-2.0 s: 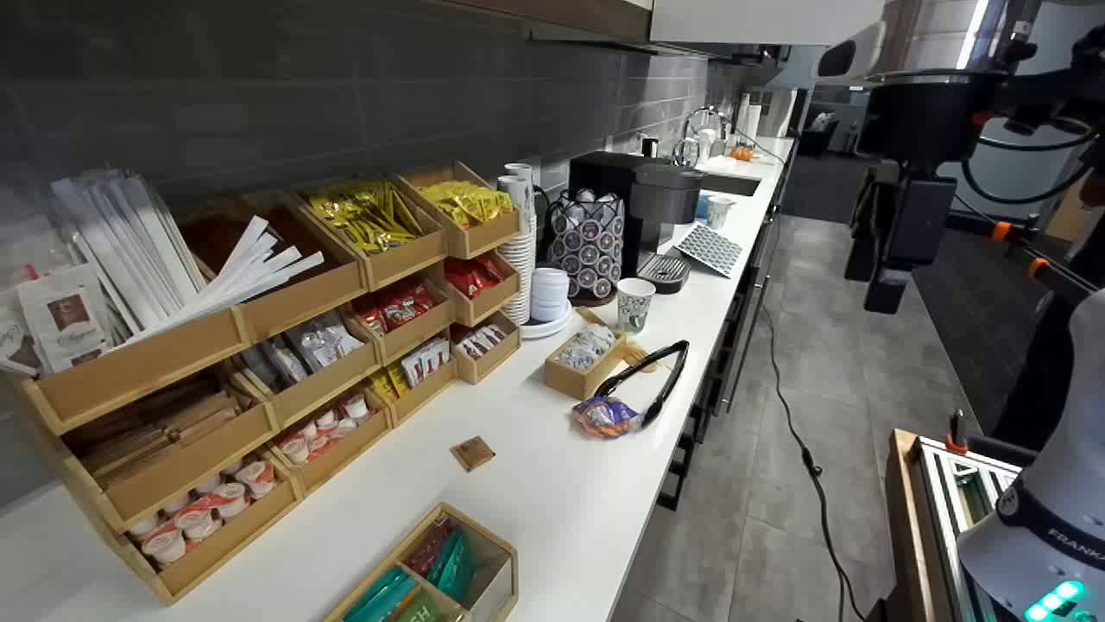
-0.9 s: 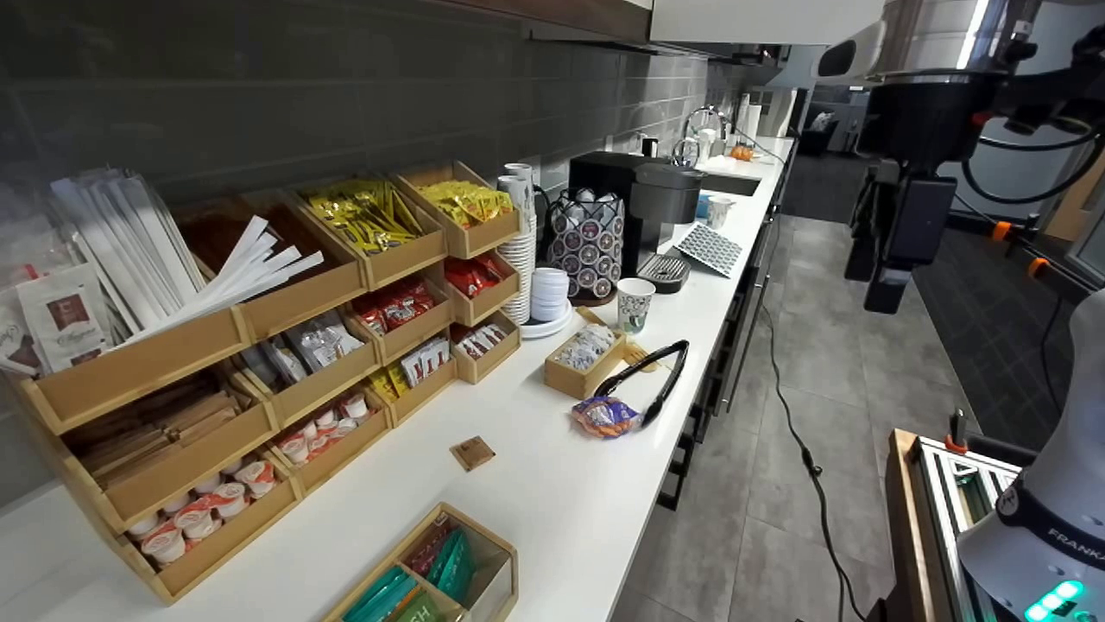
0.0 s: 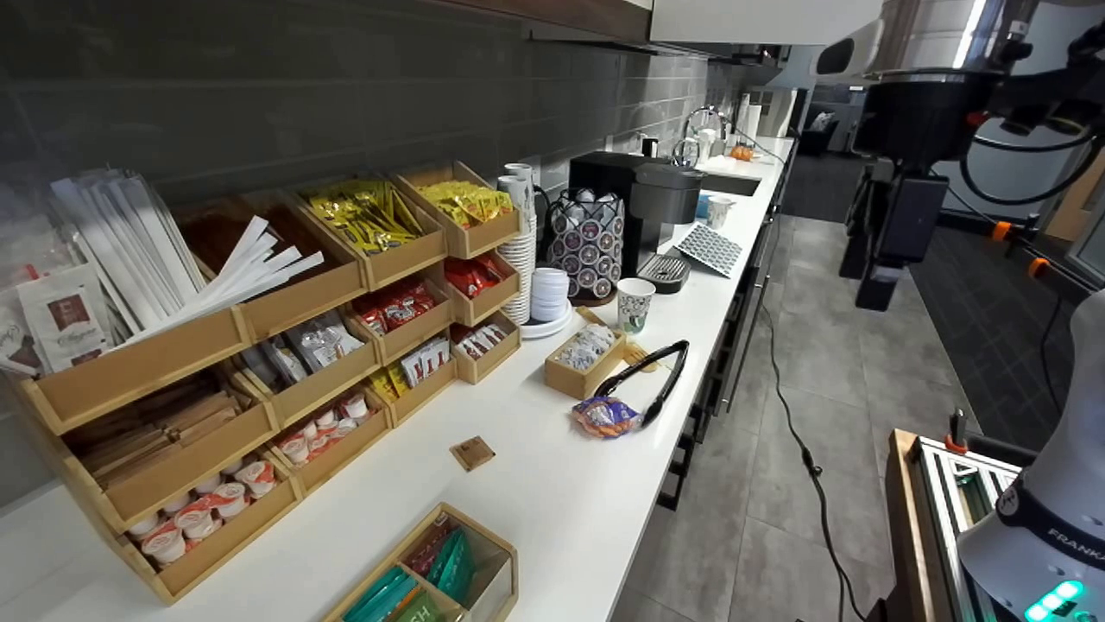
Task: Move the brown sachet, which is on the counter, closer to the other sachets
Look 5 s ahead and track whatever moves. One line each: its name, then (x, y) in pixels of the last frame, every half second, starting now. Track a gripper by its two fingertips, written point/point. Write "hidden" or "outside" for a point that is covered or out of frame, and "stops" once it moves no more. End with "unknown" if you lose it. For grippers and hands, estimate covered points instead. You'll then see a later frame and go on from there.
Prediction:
gripper: (847, 277)/(864, 307) (703, 279)/(690, 297) (640, 342)/(623, 370) (634, 340)/(613, 368) (590, 359)/(564, 385) (539, 382)/(515, 411) (519, 401)/(495, 433) (517, 402)/(491, 433) (507, 406)/(481, 438) (485, 420)/(458, 452) (472, 434)/(457, 453)

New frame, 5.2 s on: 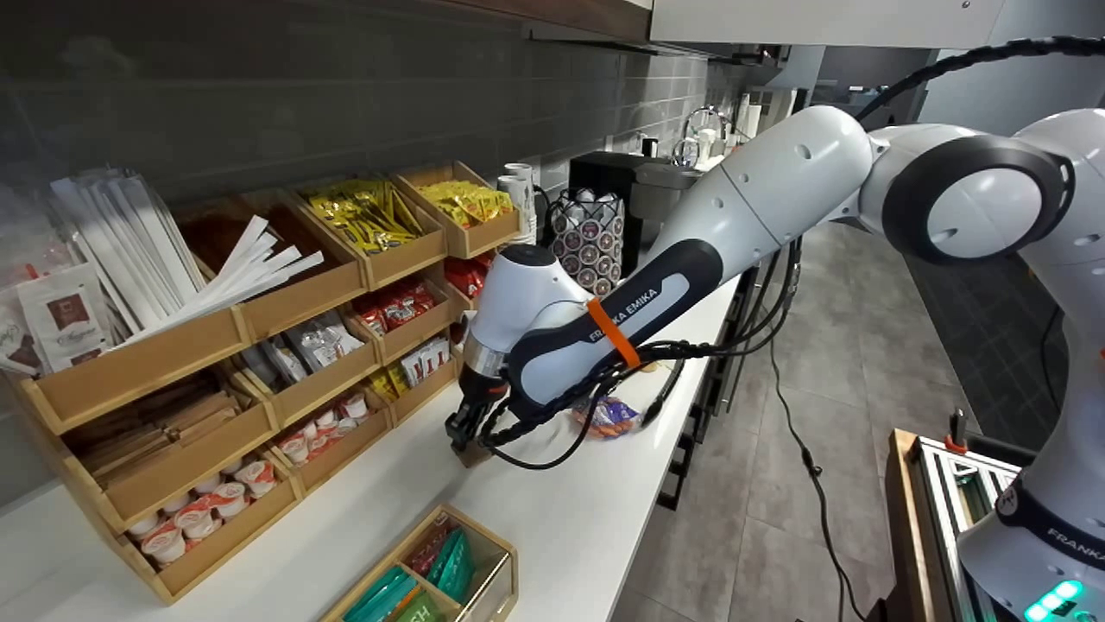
brown sachet: (473, 453) (471, 456) (470, 460) (469, 460) (469, 460) (468, 461) (463, 462) (433, 454) (397, 444) (367, 435) (339, 425)
gripper: (468, 436)/(459, 447) (460, 446)/(460, 446) (445, 449)/(444, 450) (456, 425)/(444, 439) (476, 434)/(452, 465) (463, 444)/(454, 456) (455, 454)/(453, 456) (423, 449)/(421, 450) (385, 429)/(383, 430) (339, 419)/(336, 420) (310, 418)/(306, 419)

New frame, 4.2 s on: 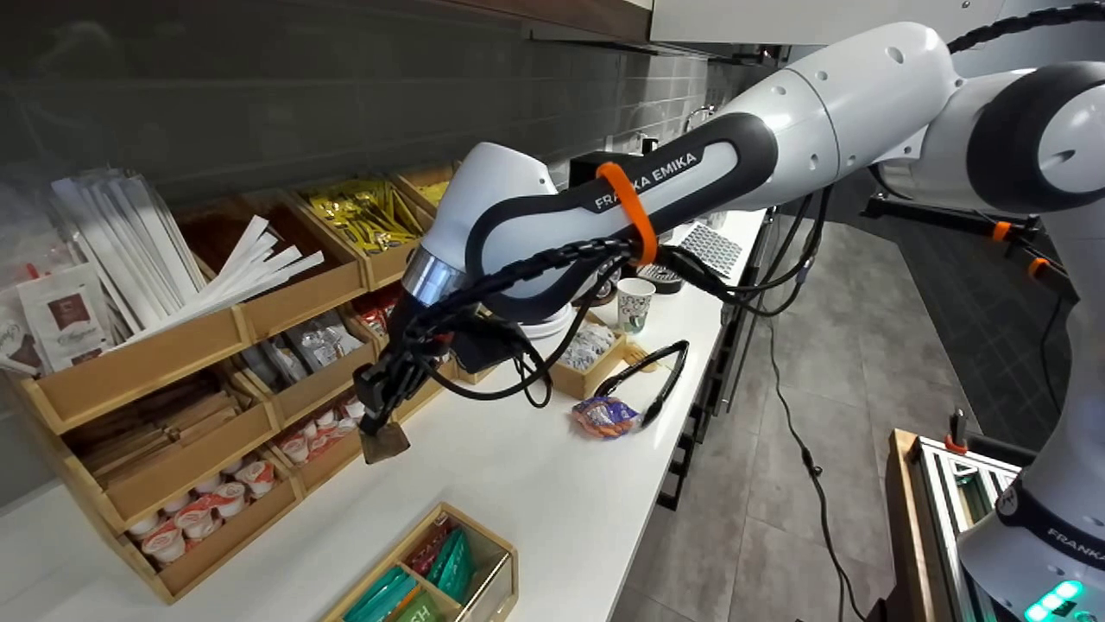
brown sachet: (383, 441) (356, 431) (328, 421) (300, 411) (269, 406) (253, 404) (243, 405) (251, 394) (249, 392) (310, 493) (325, 517)
gripper: (372, 429)/(369, 430) (316, 414)/(313, 415) (308, 408)/(305, 409) (299, 394)/(295, 395) (271, 384)/(268, 384) (258, 381)/(254, 381) (247, 382)/(244, 382) (258, 372)/(255, 371) (259, 369)/(255, 368) (283, 373)/(243, 363) (288, 379)/(219, 371)

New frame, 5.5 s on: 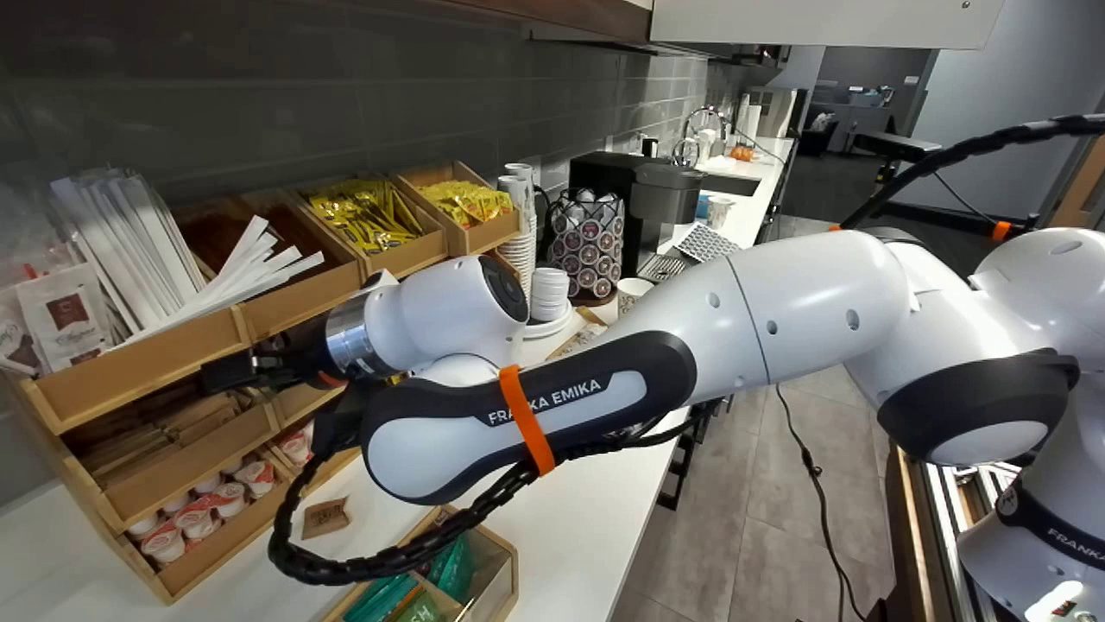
gripper: (277, 380)/(203, 388) (300, 403)/(233, 427) (342, 433)/(289, 470) (363, 460)/(318, 504) (364, 482)/(324, 528) (352, 496)/(320, 539) (335, 504)/(320, 523) (333, 504)/(332, 504) (316, 485)/(315, 486) (290, 455)/(284, 460) (333, 473)/(300, 504)

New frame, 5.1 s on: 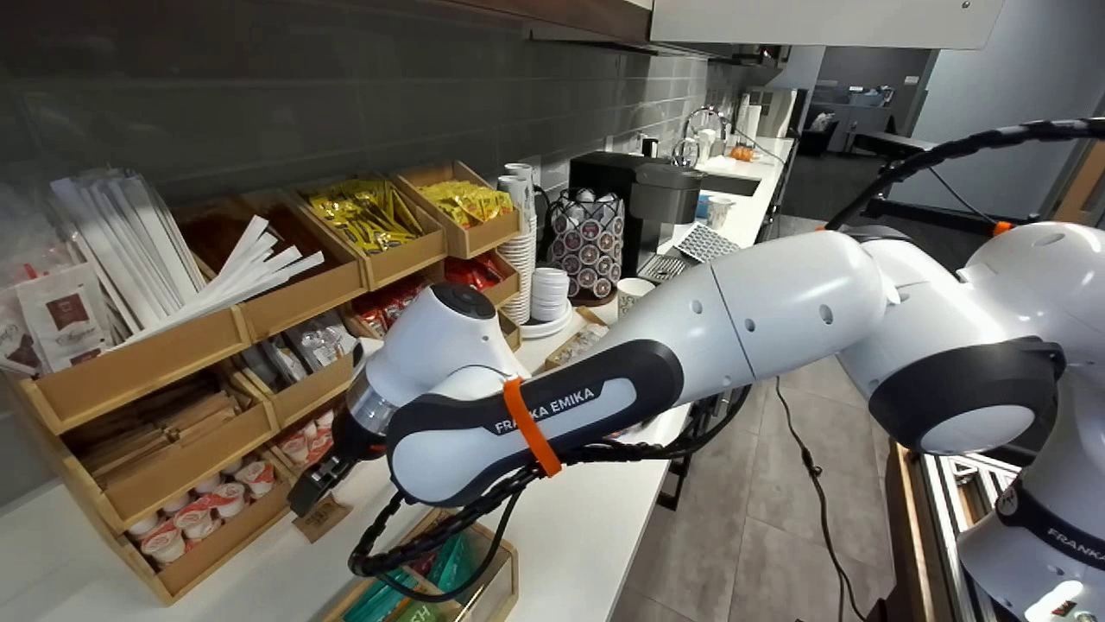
brown sachet: (321, 518) (321, 518) (321, 518) (318, 521) (312, 524) (297, 511) (275, 488) (265, 469) (269, 447) (265, 428) (255, 415)
gripper: (337, 474)/(301, 508) (347, 480)/(302, 525) (348, 489)/(311, 526) (332, 501)/(321, 512) (329, 506)/(329, 507) (307, 489)/(307, 490) (288, 466)/(288, 466) (284, 445)/(283, 445) (285, 423)/(285, 423) (284, 405)/(284, 406) (276, 393)/(275, 393)

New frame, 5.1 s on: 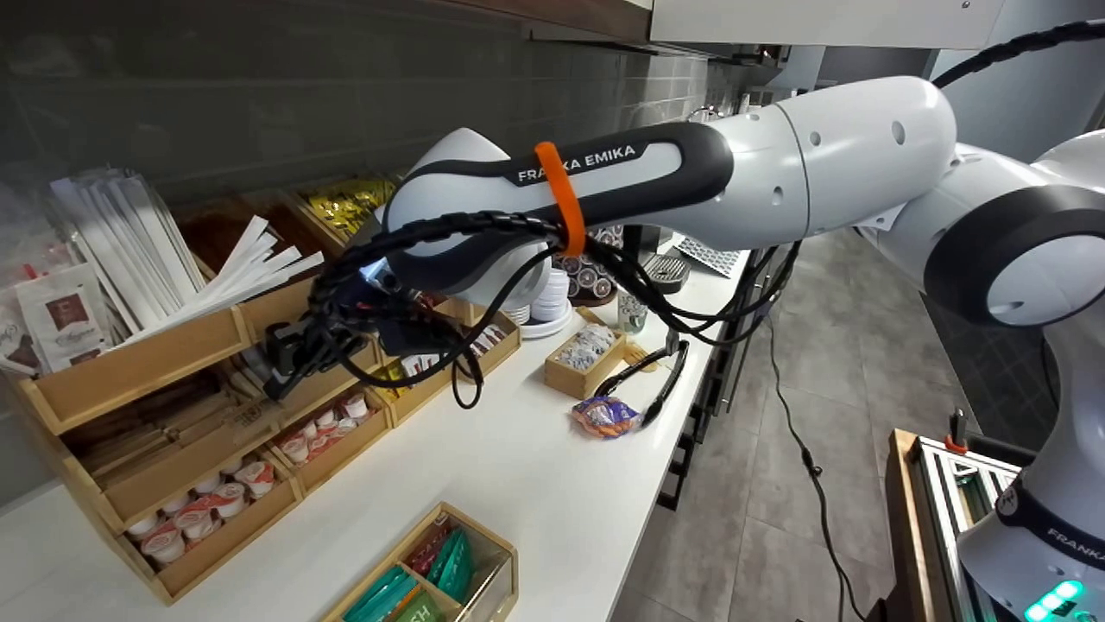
brown sachet: (254, 413) (242, 414) (233, 413) (214, 407) stops
gripper: (274, 394)/(274, 394) (265, 398)/(265, 398) (257, 399)/(256, 399) (242, 392)/(241, 392) (238, 388)/(238, 388) (259, 391)/(229, 382) (282, 396)/(217, 376) (278, 396)/(210, 380) (277, 379)/(212, 367) (293, 382)/(232, 378) (339, 400)/(288, 405)

